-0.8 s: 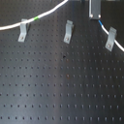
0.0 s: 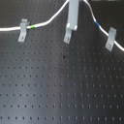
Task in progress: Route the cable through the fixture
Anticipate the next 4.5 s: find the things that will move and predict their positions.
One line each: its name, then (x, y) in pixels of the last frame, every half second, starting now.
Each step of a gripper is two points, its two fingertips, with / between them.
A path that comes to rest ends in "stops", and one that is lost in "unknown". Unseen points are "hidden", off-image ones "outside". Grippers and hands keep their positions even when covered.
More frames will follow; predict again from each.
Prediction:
white cable with colored bands: (60, 10) (62, 9) (62, 10) (63, 13) (63, 14) (63, 15) (63, 15) (63, 15) (63, 16) (63, 18)
robot gripper: outside (77, 5)/(78, 3) (71, 9)/(71, 7) (68, 13)/(69, 11) (68, 15)/(69, 13) (66, 16)/(67, 14) (64, 18)/(66, 16) (63, 19)/(65, 17) (62, 19)/(64, 17) (62, 21)/(64, 19)

